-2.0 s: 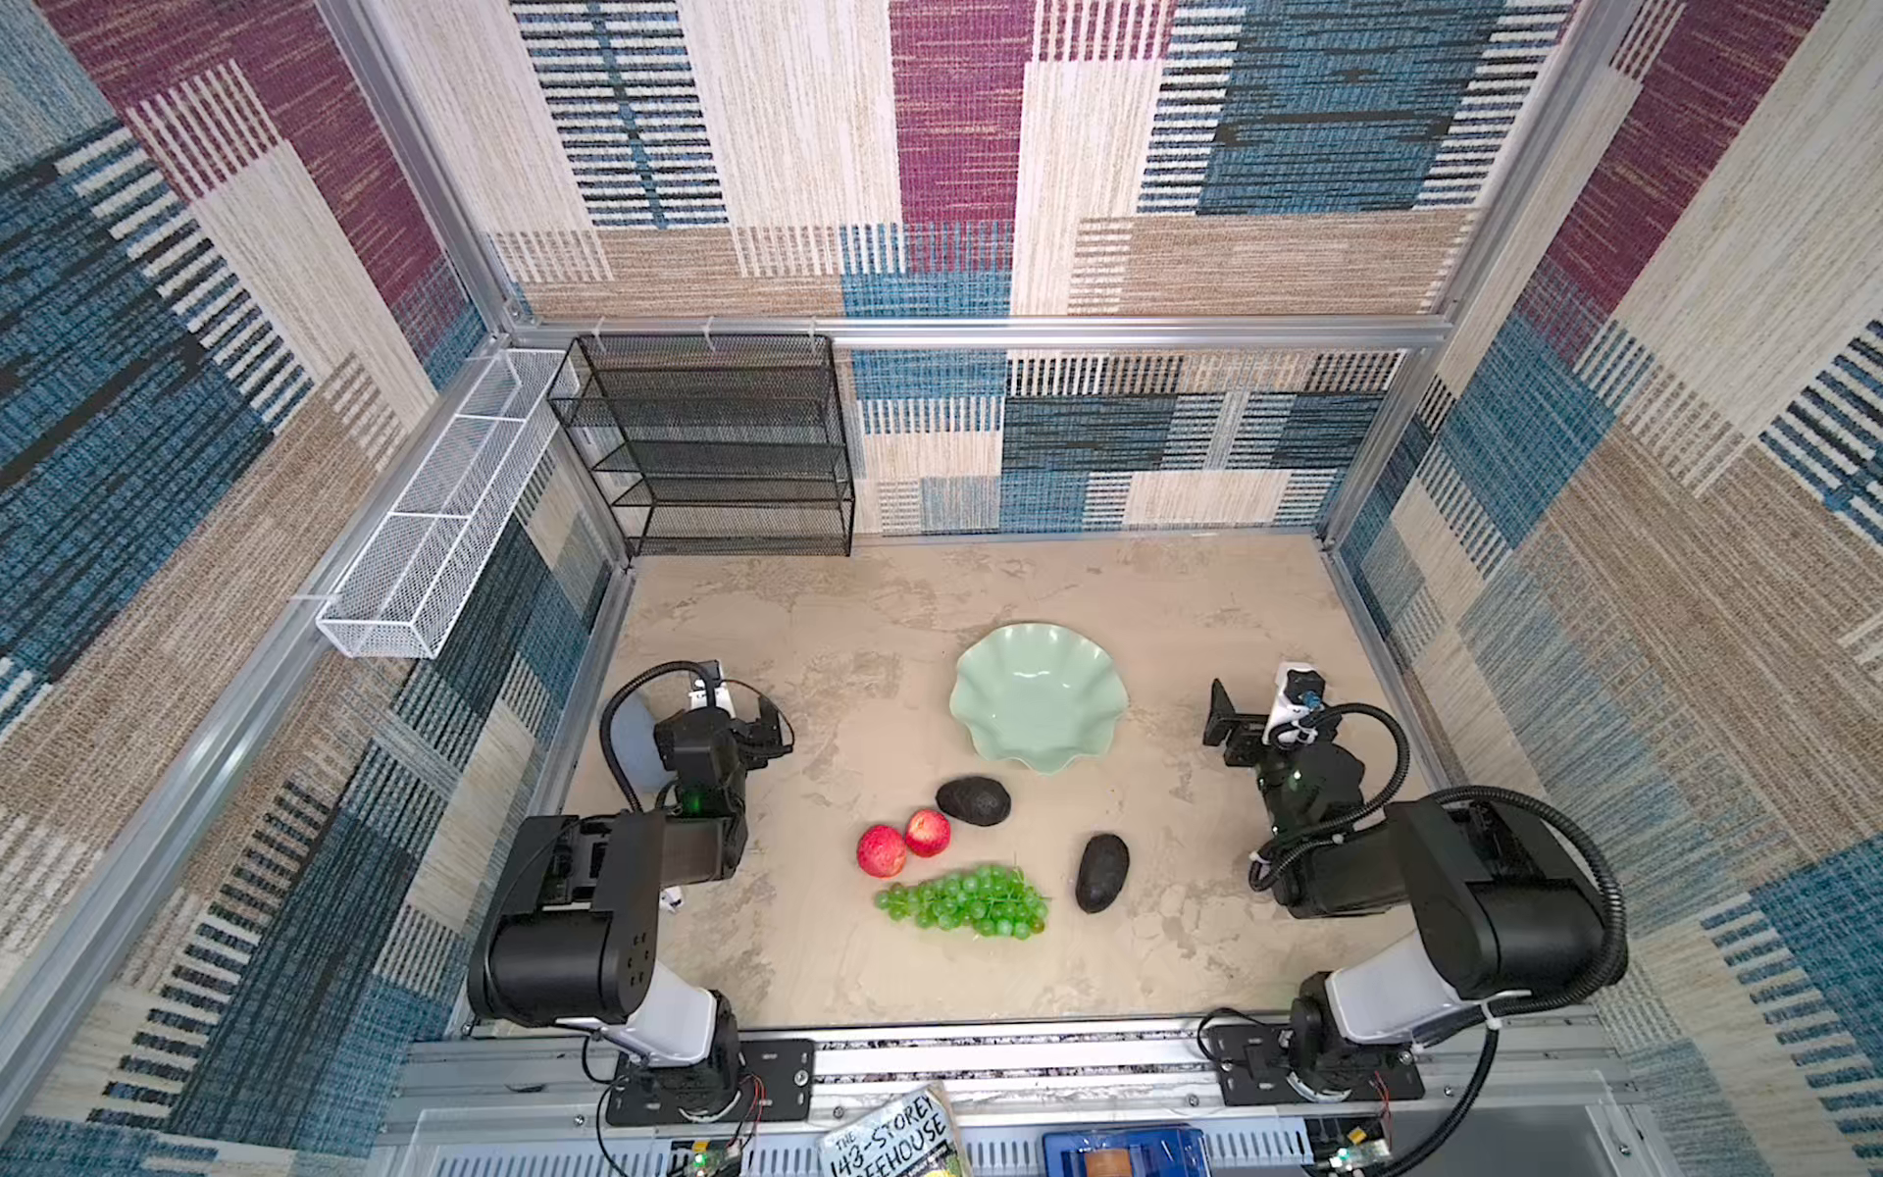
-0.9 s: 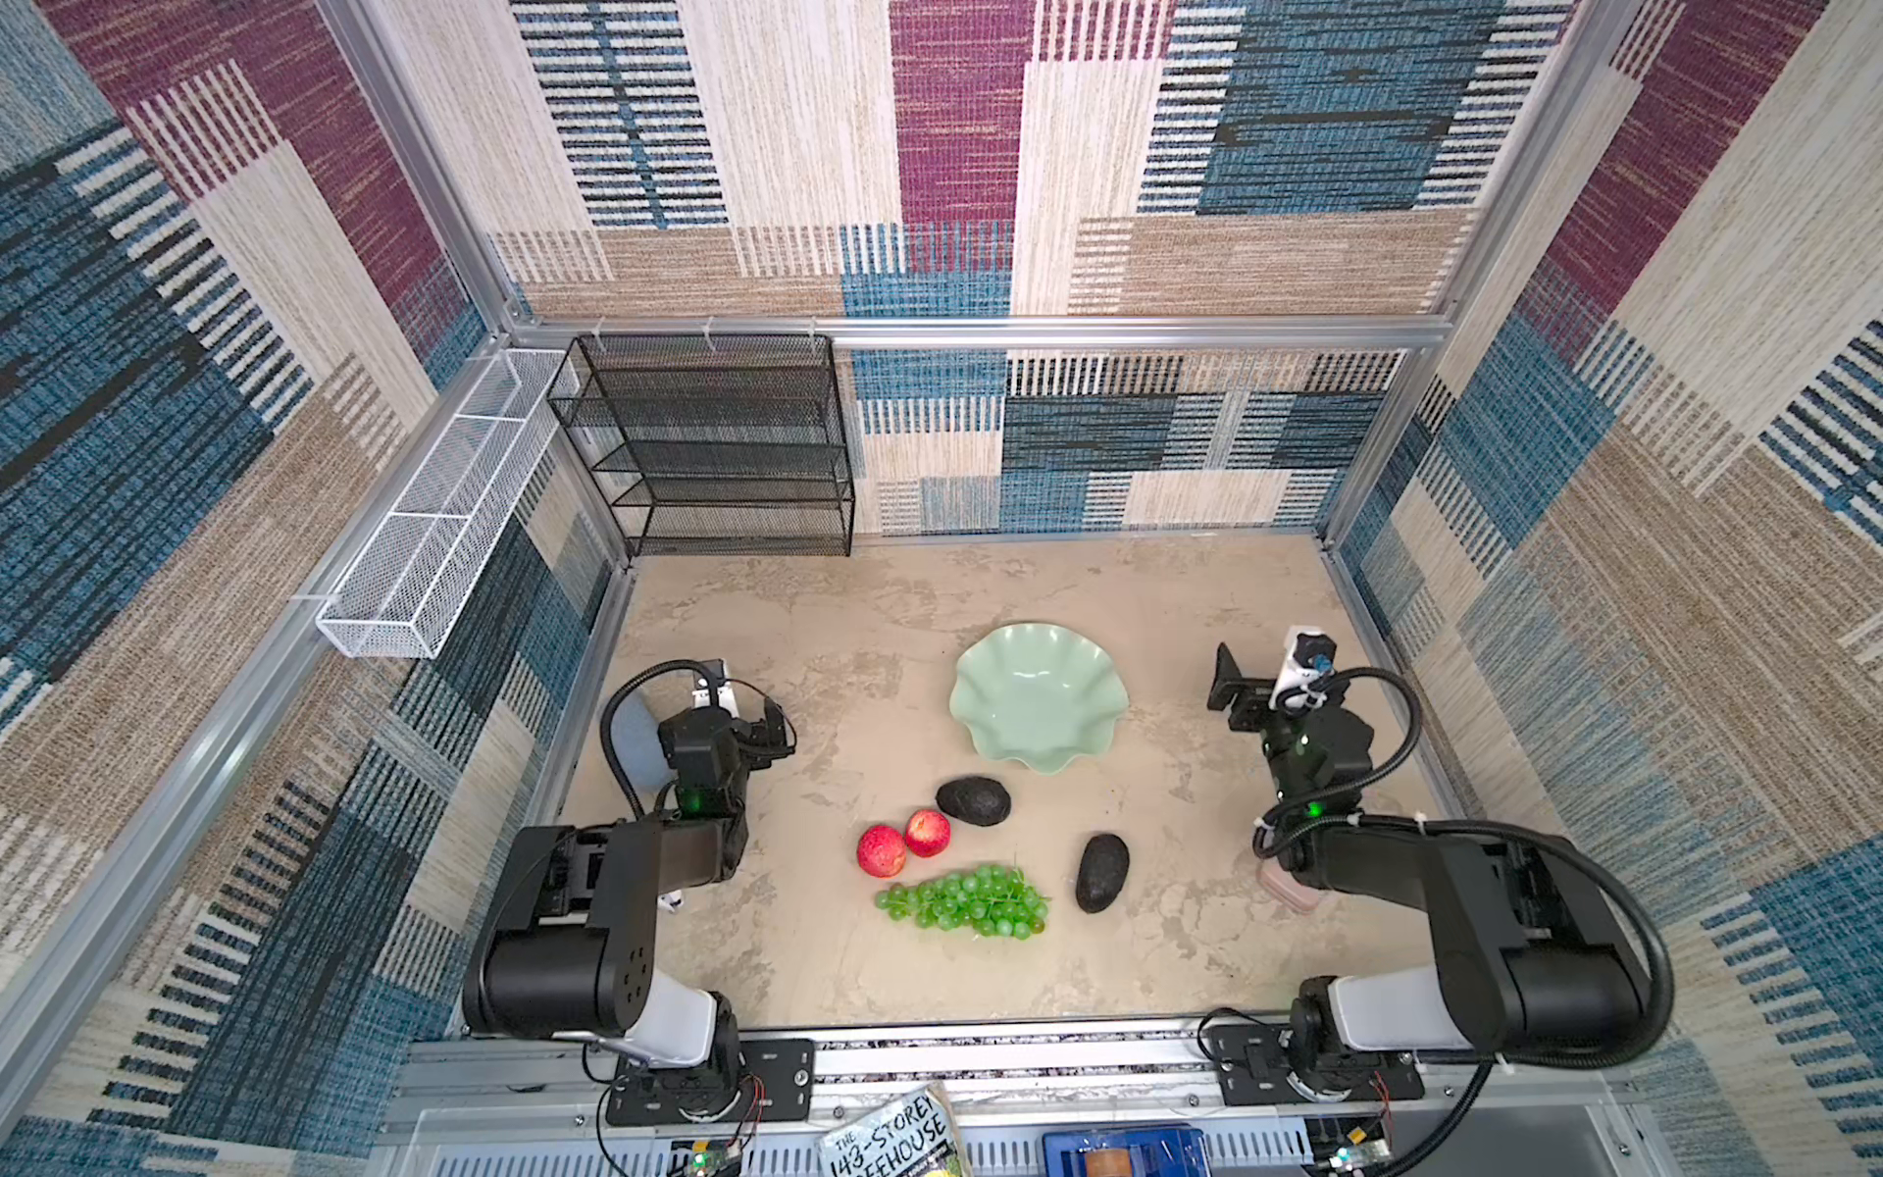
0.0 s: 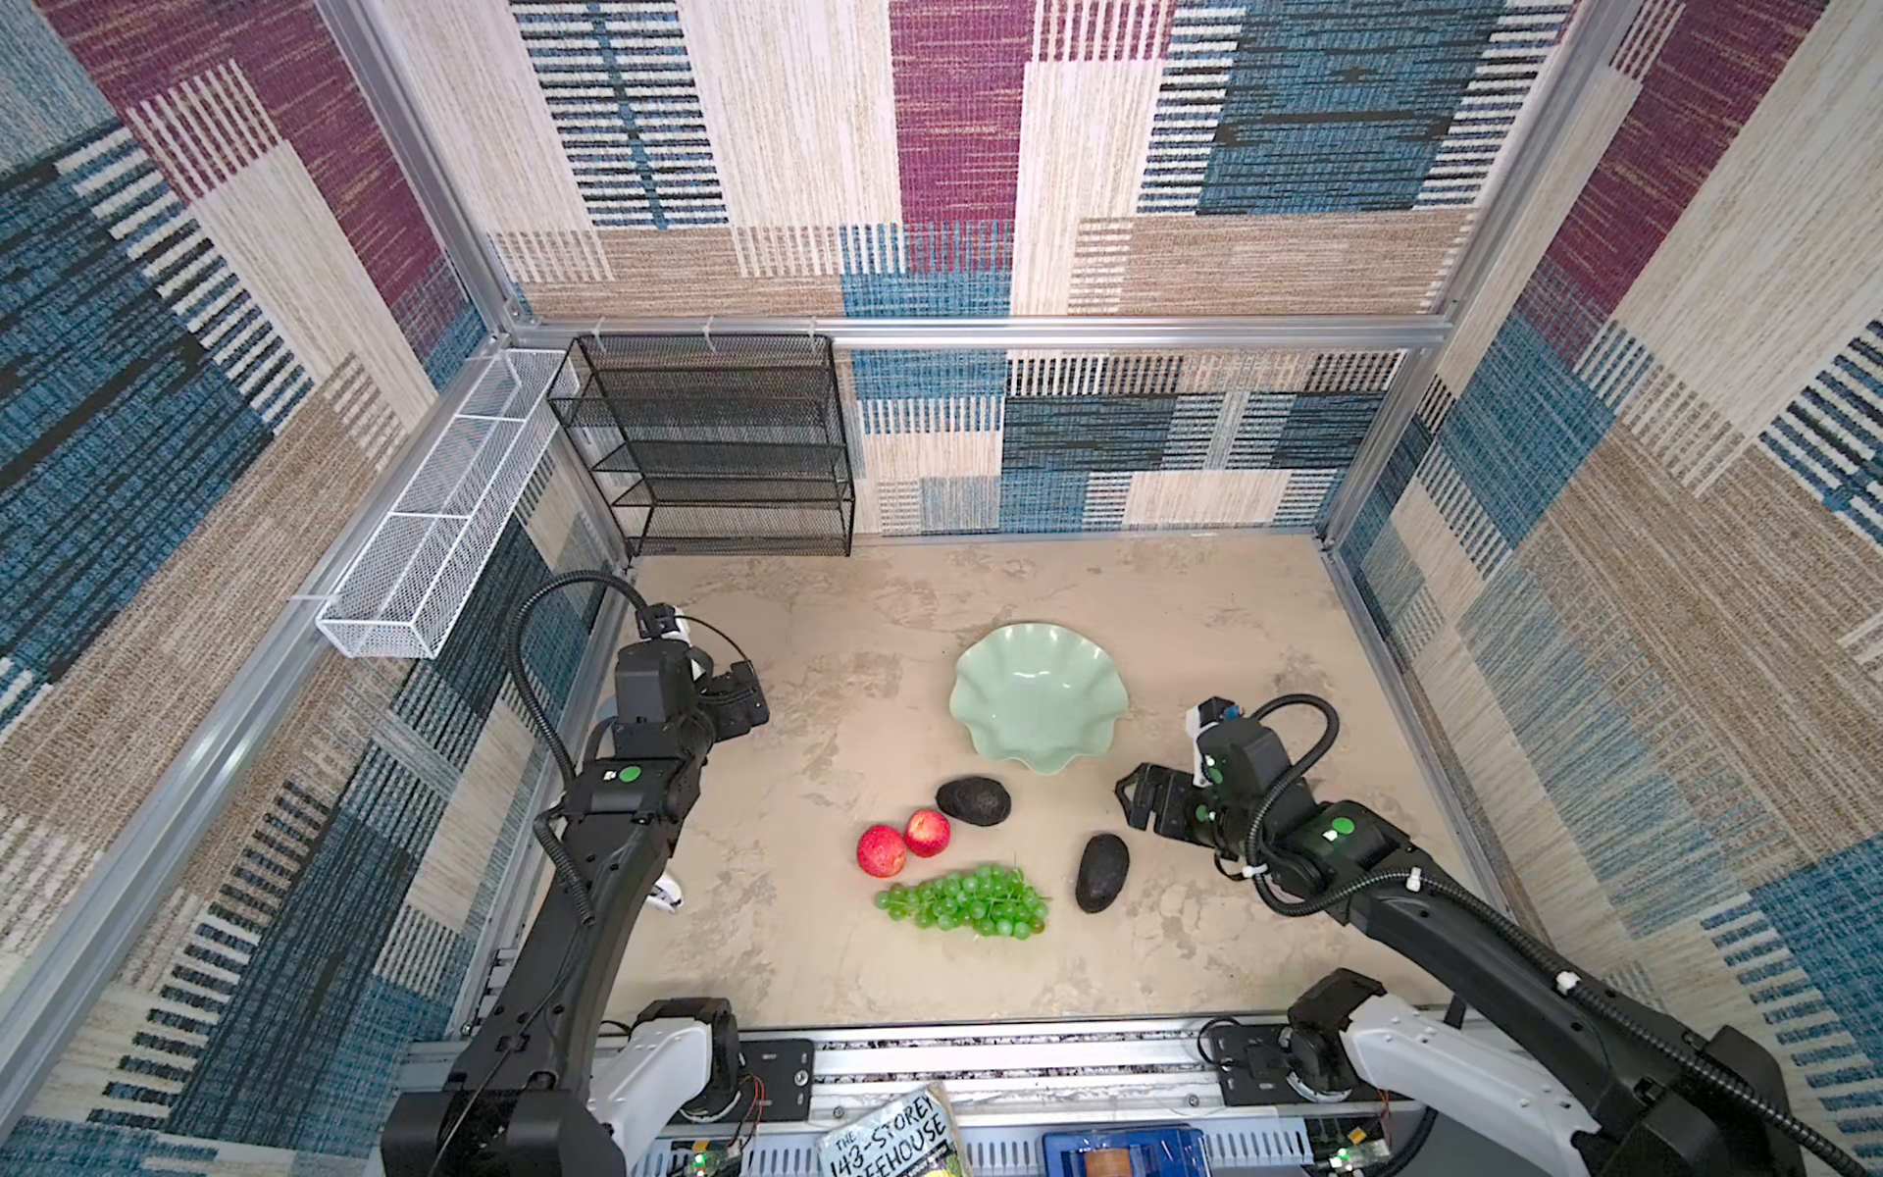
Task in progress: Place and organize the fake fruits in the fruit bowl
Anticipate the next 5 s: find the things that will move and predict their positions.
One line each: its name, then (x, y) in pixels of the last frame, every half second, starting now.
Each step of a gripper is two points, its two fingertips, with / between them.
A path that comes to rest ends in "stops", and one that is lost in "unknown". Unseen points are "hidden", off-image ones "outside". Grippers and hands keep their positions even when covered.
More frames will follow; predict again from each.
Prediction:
dark avocado: (1100, 871) (1100, 871) (1112, 836) (1068, 723) (1029, 697) stops
red apple: (880, 850) (880, 850) (880, 850) (880, 850) (880, 850) (880, 850) (880, 850) (880, 850) hidden (971, 703) (989, 712)
robot's left gripper: (674, 693)/(749, 672) (671, 695)/(747, 673) (671, 696)/(747, 674) (666, 698)/(742, 675) (666, 700)/(742, 677) (733, 746)/(799, 730) (839, 828)/(906, 826) (850, 853)/(910, 847) (854, 833)/(897, 828) (941, 710)/(982, 711) (987, 714)/(1026, 714)
robot's right gripper: (1118, 788)/(1183, 804) (1080, 860)/(1139, 874) (1093, 822)/(1133, 833) (1034, 681)/(1073, 684) (1010, 685)/(1045, 685) (996, 651)/(1057, 652) (1042, 612)/(1113, 615) (1058, 619)/(1131, 623) (1058, 619)/(1130, 624) (1085, 639)/(1158, 646) (1109, 666)/(1182, 676)

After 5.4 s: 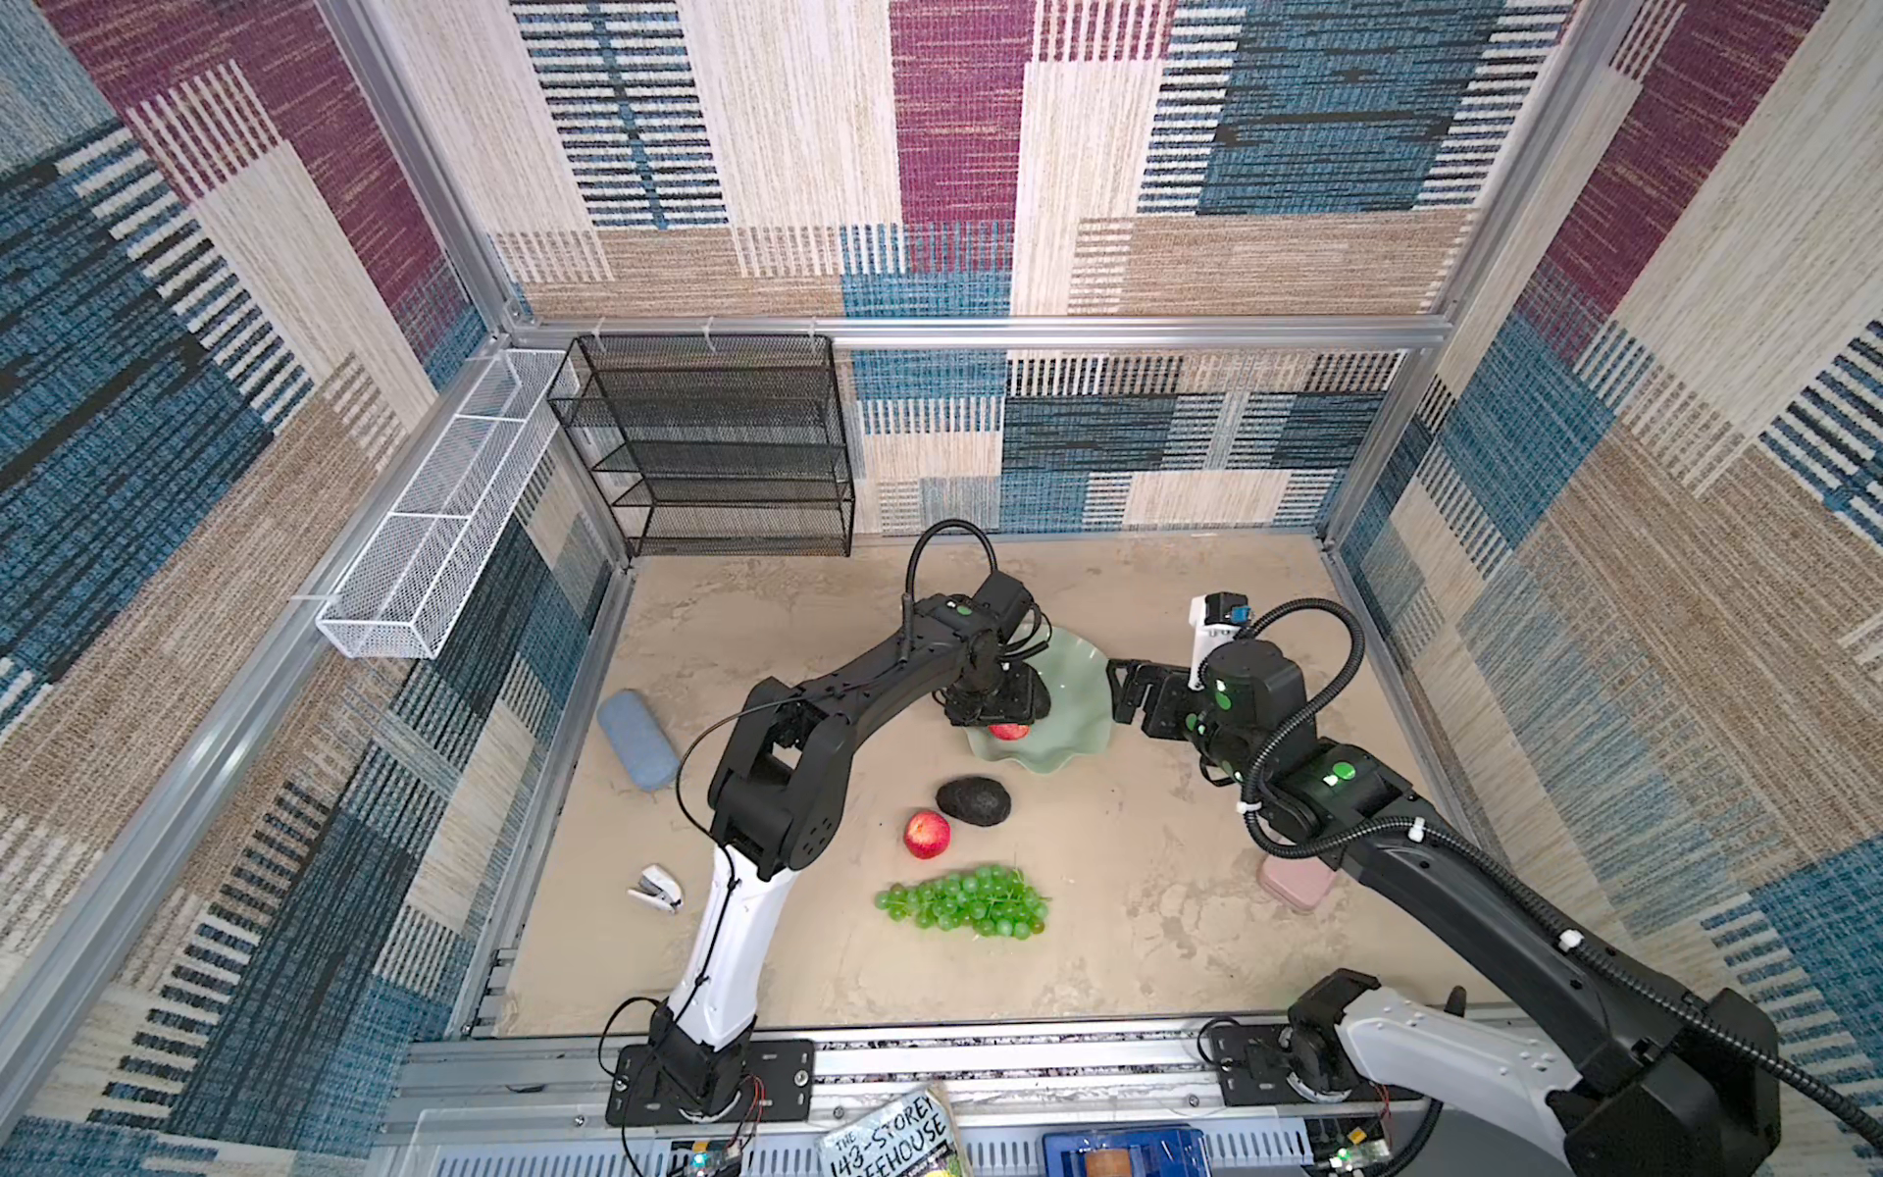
dark avocado: (974, 800) (974, 800) (974, 800) (974, 800) (974, 800) (964, 807) (968, 742) (1071, 677) (1065, 681) stops
robot's left gripper: (989, 722)/(1033, 720) (981, 689)/(1032, 687) (765, 683)/(837, 663) (678, 727)/(753, 692) (671, 739)/(747, 704) (669, 745)/(746, 710) (674, 748)/(750, 713) (720, 751)/(792, 724) (787, 775)/(851, 759) (822, 803)/(880, 789) (883, 822)/(941, 819)
robot's right gripper: (1110, 665)/(1184, 674) (1095, 678)/(1164, 677) (1005, 800)/(1062, 774) (971, 812)/(1027, 794) (950, 804)/(1008, 788) (944, 813)/(981, 800) (952, 751)/(991, 738) (1056, 675)/(1095, 676) (1037, 659)/(1074, 663) (1029, 636)/(1080, 645) (1069, 594)/(1137, 605)

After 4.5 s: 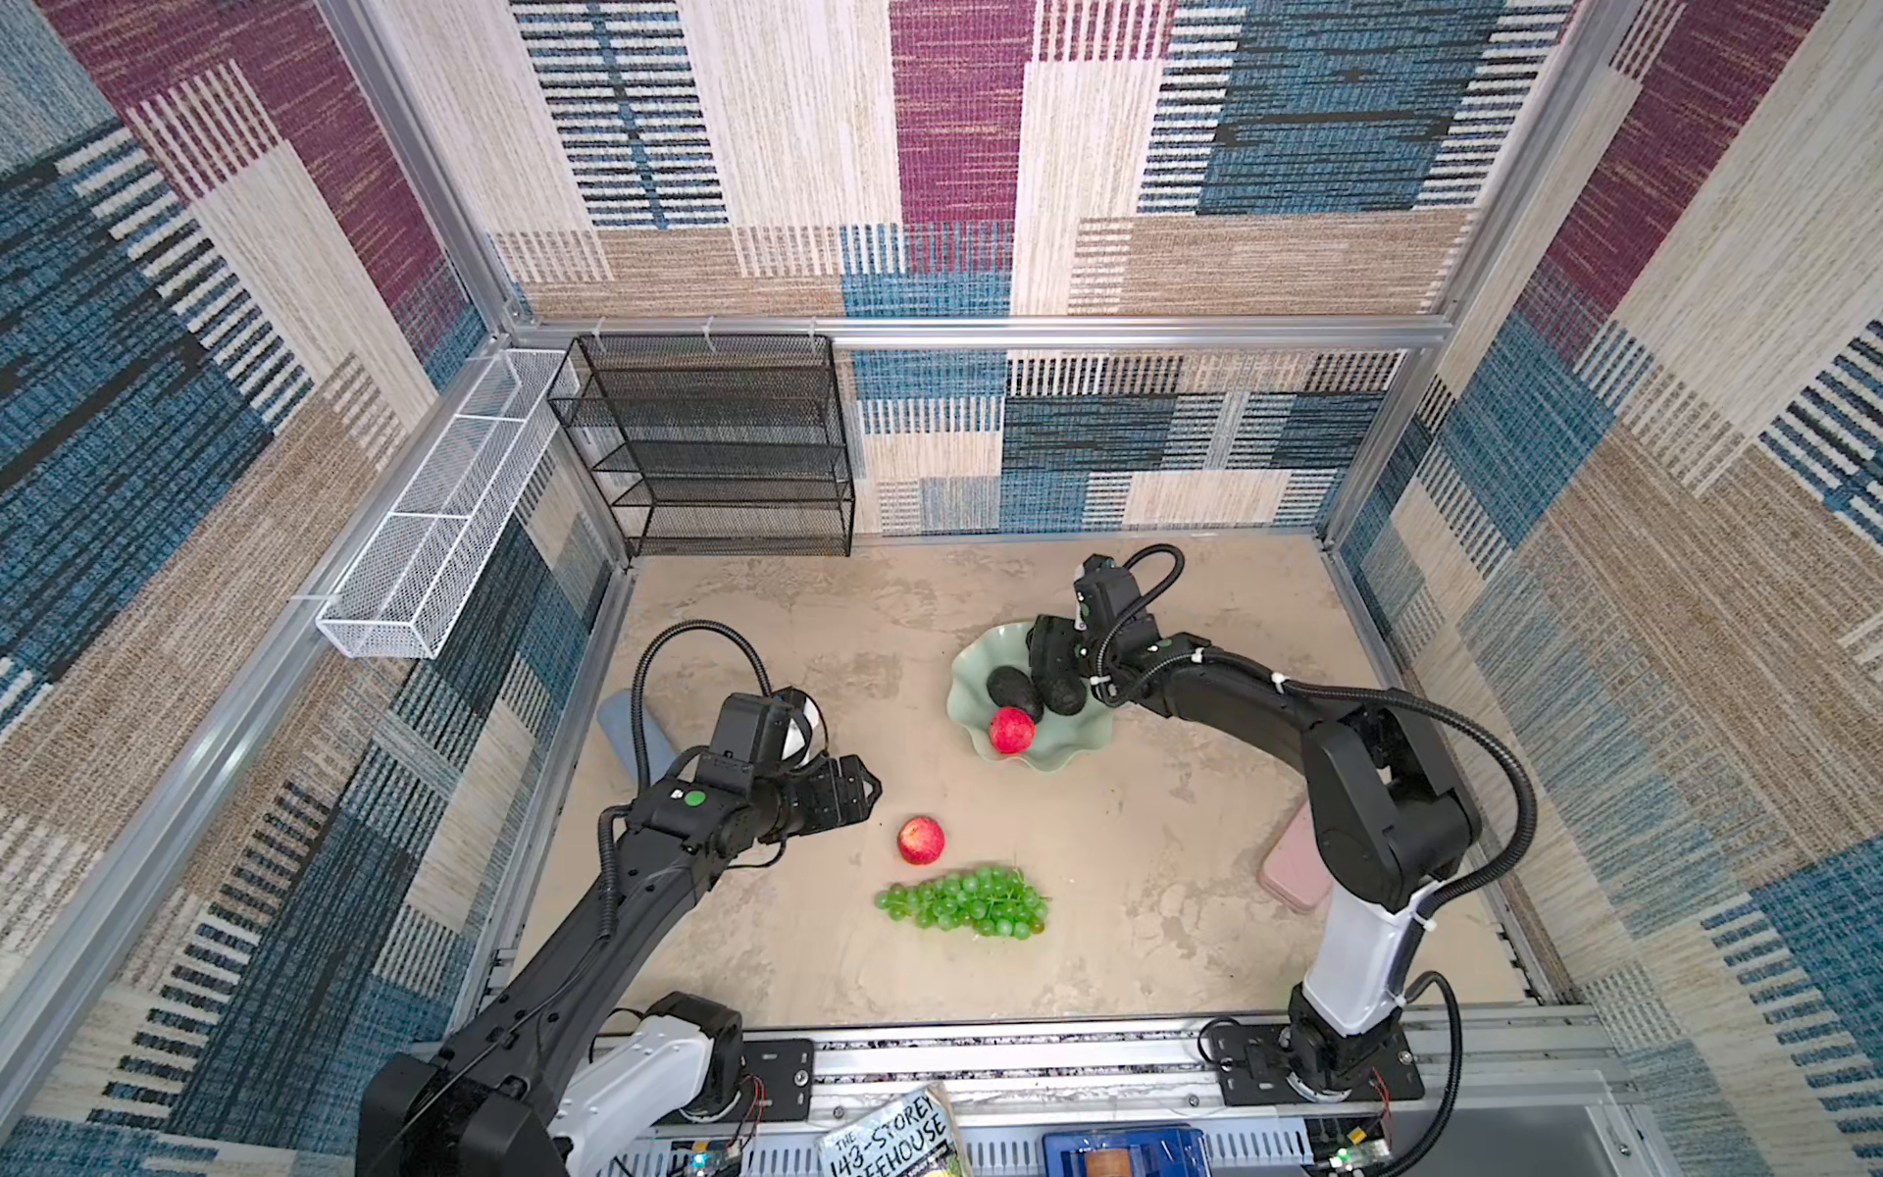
red apple: (921, 839) (921, 839) (930, 821) (976, 733) (1041, 700) (1048, 719) stops
robot's left gripper: (822, 803)/(880, 789) (883, 822)/(941, 819) (903, 834)/(945, 835) (935, 740)/(972, 742) (1027, 694)/(1062, 699) (1031, 711)/(1070, 718) (1028, 691)/(1075, 698) (872, 643)/(937, 646) (737, 700)/(810, 683) (720, 709)/(793, 688) (715, 706)/(788, 685)
robot's right gripper: (1029, 636)/(1080, 645) (1069, 594)/(1137, 605) (1089, 616)/(1160, 626) (1098, 631)/(1169, 641) (1121, 668)/(1192, 680) (1132, 673)/(1203, 686) (1126, 678)/(1199, 685) (1001, 838)/(1051, 785) (974, 910)/(1012, 846) (956, 922)/(989, 864) (943, 894)/(961, 863)

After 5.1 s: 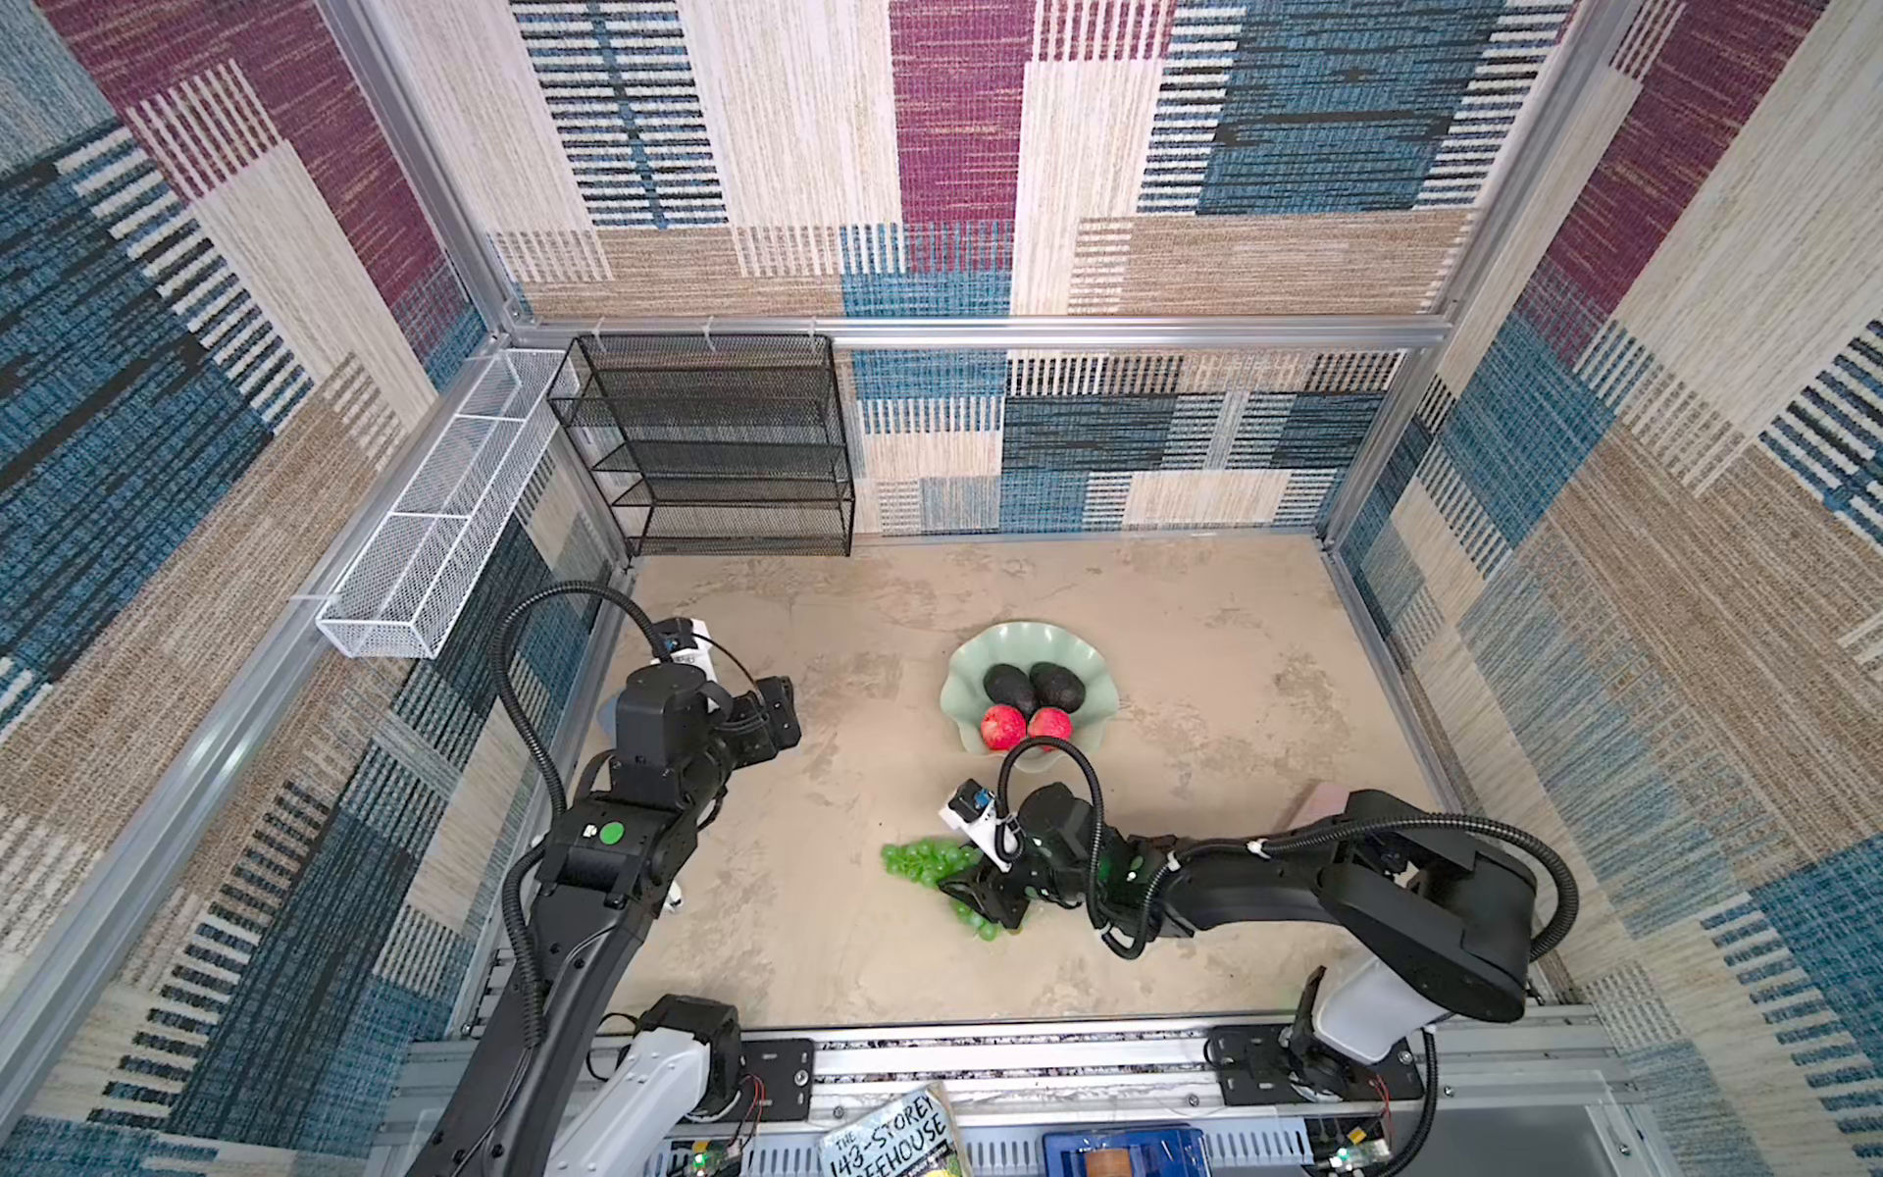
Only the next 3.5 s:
green grape bunch: (953, 883) (945, 771) (1018, 694) stops
robot's left gripper: (715, 705)/(788, 683) (716, 697)/(789, 676) (712, 693)/(786, 672) (709, 694)/(783, 673) (708, 693)/(787, 676) (702, 693)/(786, 692) (702, 730)/(777, 724) (698, 715)/(773, 707)
robot's right gripper: (939, 887)/(956, 858) (931, 767)/(950, 745) (995, 684)/(1018, 669) (989, 695)/(1034, 668) (1015, 651)/(1071, 619) (1205, 675)/(1286, 680) (1223, 701)/(1302, 707) (1211, 681)/(1288, 680)

